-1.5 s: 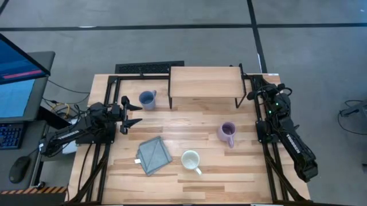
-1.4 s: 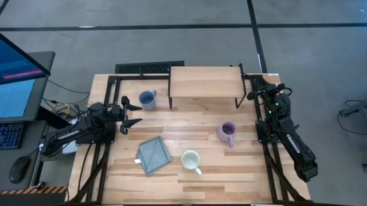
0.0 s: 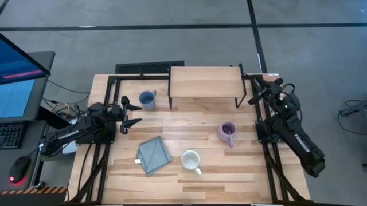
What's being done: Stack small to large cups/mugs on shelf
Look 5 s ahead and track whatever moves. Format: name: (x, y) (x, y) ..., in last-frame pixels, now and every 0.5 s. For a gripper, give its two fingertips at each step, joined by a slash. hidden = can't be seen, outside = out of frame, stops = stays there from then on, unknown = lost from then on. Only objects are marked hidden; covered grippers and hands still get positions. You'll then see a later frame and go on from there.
robot's right gripper: (251, 79)/(255, 76) (247, 83)/(250, 78) (230, 90)/(232, 85) (220, 106)/(221, 102) (215, 131)/(216, 127) (213, 148)/(215, 144) (209, 152)/(211, 147) (208, 154)/(211, 146) (205, 153)/(208, 145) (203, 165)/(206, 158) (202, 173)/(205, 166)

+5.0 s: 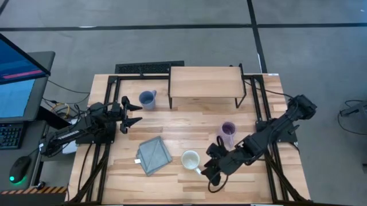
robot's right gripper: (202, 173)/(205, 166) (200, 175)/(205, 167) (199, 176)/(205, 168) (197, 172)/(203, 164) (196, 171)/(202, 163) (195, 174)/(200, 166) (195, 174)/(200, 166) (194, 173)/(199, 165) (194, 172)/(199, 165) (197, 170)/(200, 166) (198, 169)/(200, 165)

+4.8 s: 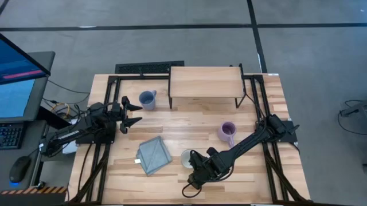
white mug: (190, 160) (191, 160) (191, 159) (192, 159) (192, 159) (195, 153) (196, 142) (194, 124) (204, 98) (218, 79) hidden
robot's right gripper: (197, 169)/(200, 166) (199, 168)/(201, 165) (199, 168)/(201, 165) (199, 167)/(201, 165) (199, 167)/(200, 165) (203, 160)/(205, 158) (204, 150)/(206, 148) (203, 133)/(205, 131) (210, 108)/(212, 106) (222, 89)/(224, 88) (234, 87)/(236, 87)

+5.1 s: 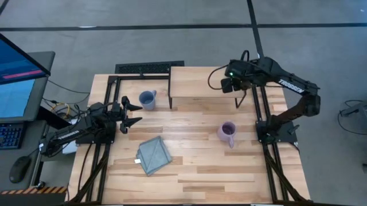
robot's right gripper: (235, 86)/(237, 86) (234, 84)/(236, 83) (234, 82)/(236, 82) (228, 83)/(230, 83) (229, 83)/(232, 83) (228, 83)/(231, 83) (225, 83)/(227, 82) (225, 83)/(228, 83) stops

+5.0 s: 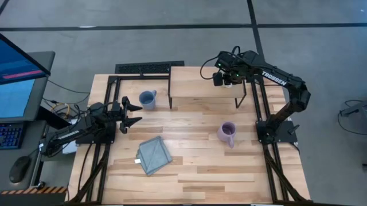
robot's right gripper: (227, 83)/(231, 83) (228, 83)/(231, 83) (228, 84)/(231, 83) (227, 84)/(232, 83) (226, 84)/(233, 83) (224, 86)/(233, 84) (225, 88)/(234, 87) (225, 92)/(234, 91) (220, 108)/(229, 106) (220, 122)/(229, 118) (219, 123)/(227, 117)

